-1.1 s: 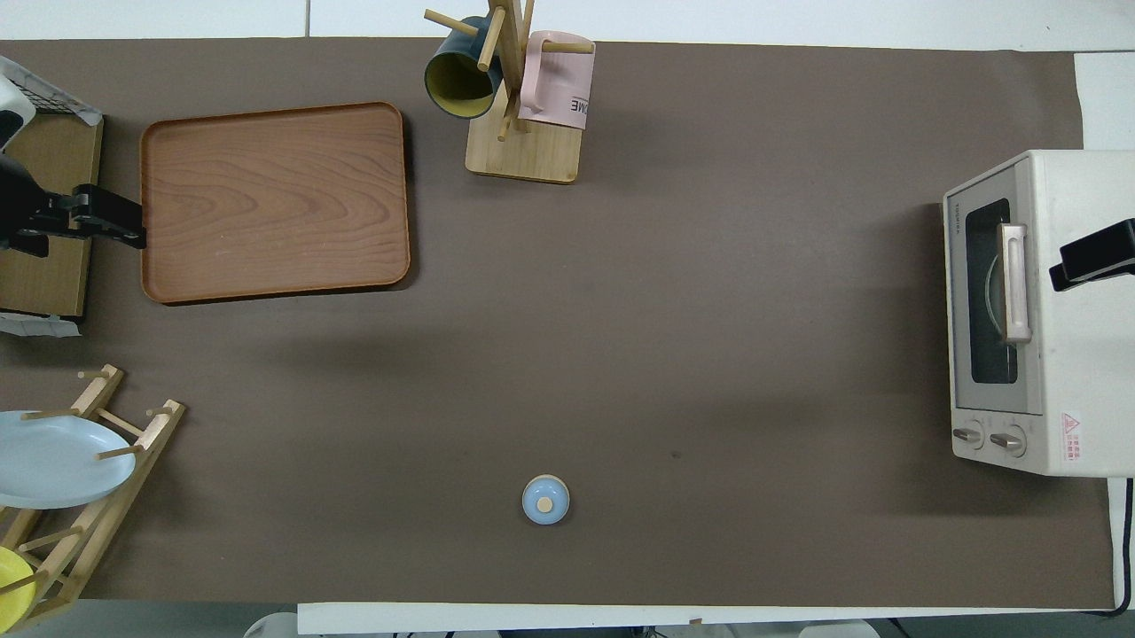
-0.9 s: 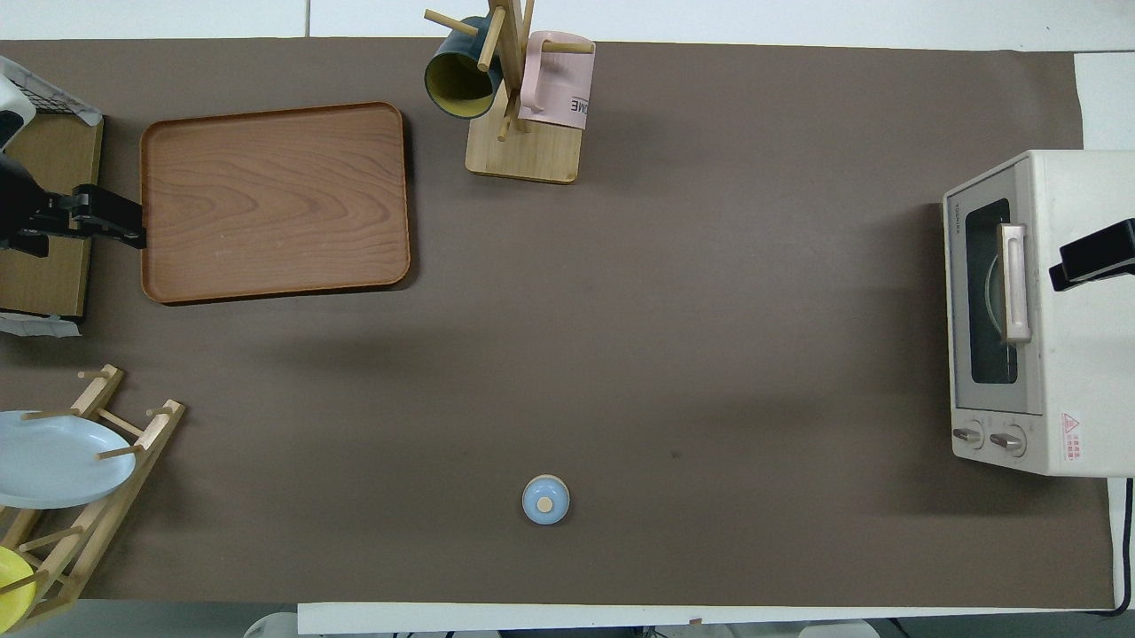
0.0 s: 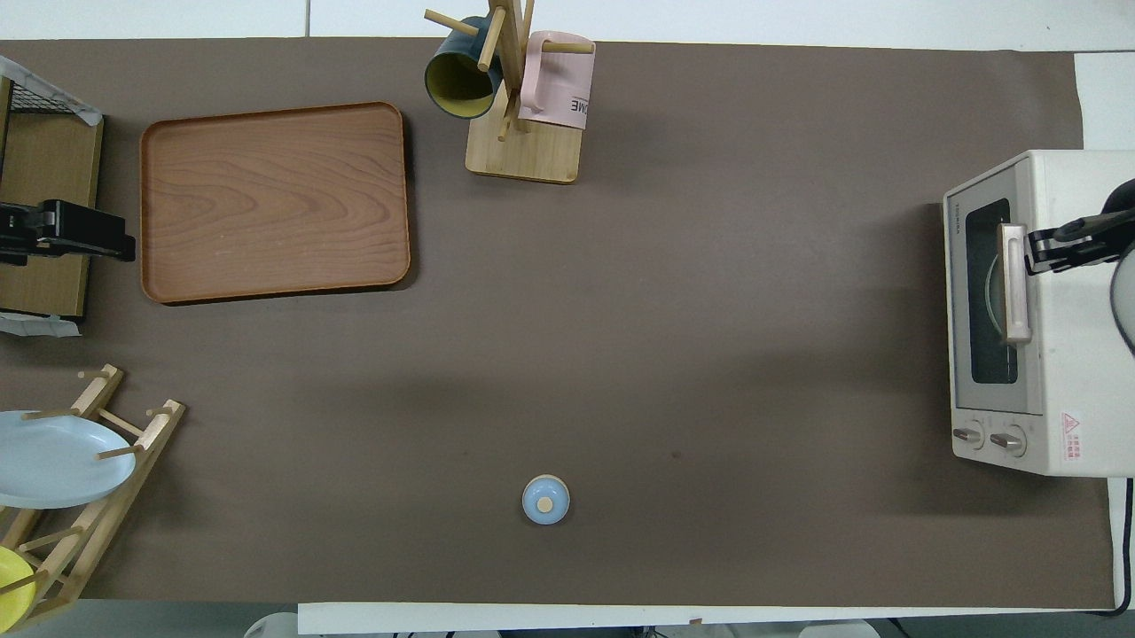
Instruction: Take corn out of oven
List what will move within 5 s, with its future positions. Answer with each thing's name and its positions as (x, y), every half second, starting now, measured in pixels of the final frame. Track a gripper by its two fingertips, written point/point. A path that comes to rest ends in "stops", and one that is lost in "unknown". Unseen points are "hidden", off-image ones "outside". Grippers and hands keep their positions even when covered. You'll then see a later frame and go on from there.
toaster oven door: (991, 289) (990, 289) (948, 293) (896, 301) stops
light green plate: hidden hidden hidden (990, 294) (990, 294) hidden hidden (692, 312) (590, 338) stops
yellow corn cob: hidden hidden hidden (1002, 303) (1002, 303) hidden hidden (704, 317) (590, 340) stops
robot's left gripper: (123, 247)/(19, 252) (106, 249)/(1, 257) (87, 250)/outside (109, 236)/(6, 245) (104, 242)/outside (103, 242)/outside (104, 238)/(0, 247) (86, 232)/outside (80, 238)/outside (154, 240)/(62, 253) (518, 314)/(449, 330)
robot's right gripper: (1064, 261)/(1036, 265) (1015, 278)/(1014, 278) (906, 280)/(905, 280) (814, 269)/(813, 269) (911, 260)/(865, 260) (928, 286)/(886, 285) (896, 291)/(893, 292) (673, 304)/(671, 304) (518, 330)/(509, 328) (628, 236)/(591, 228) (792, 270)/(791, 270)

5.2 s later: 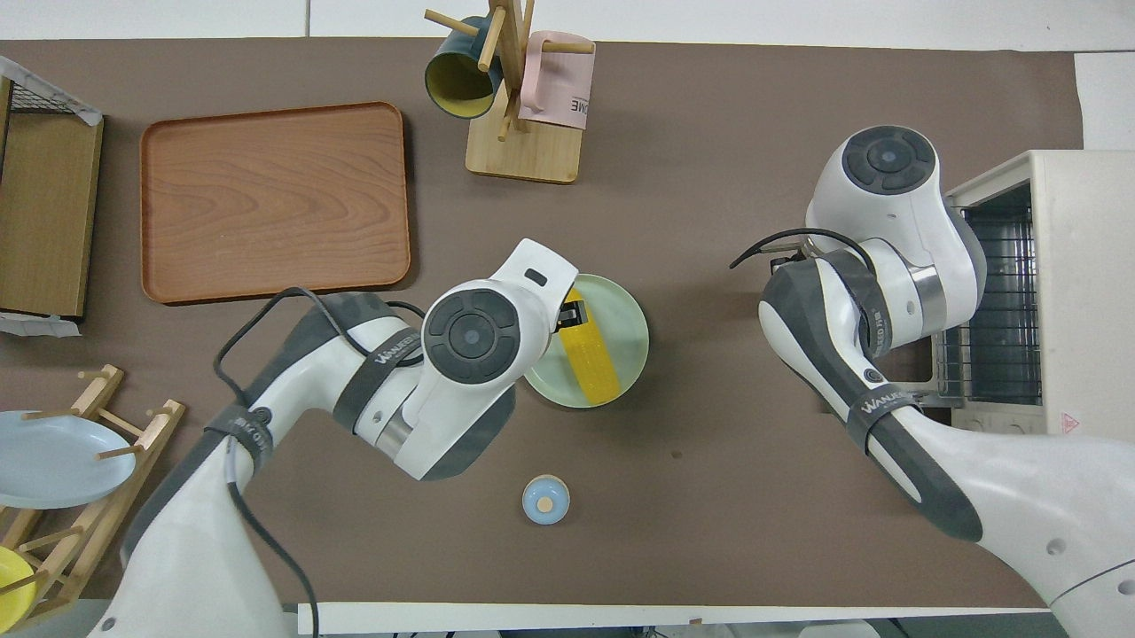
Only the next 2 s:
toaster oven door: (896, 301) (897, 301) (908, 299) (952, 293) (991, 289)
yellow corn cob: (582, 342) (573, 333) (486, 286) (325, 210) (316, 206)
robot's left gripper: (561, 313)/(497, 327) (596, 327)/(552, 336) (504, 257)/(467, 266) (318, 196)/(281, 197) (262, 179)/(188, 185)
robot's right gripper: (819, 289)/(818, 289) (823, 293)/(823, 293) (837, 290)/(837, 290) (972, 272)/(968, 273) (1094, 267)/(1027, 276)

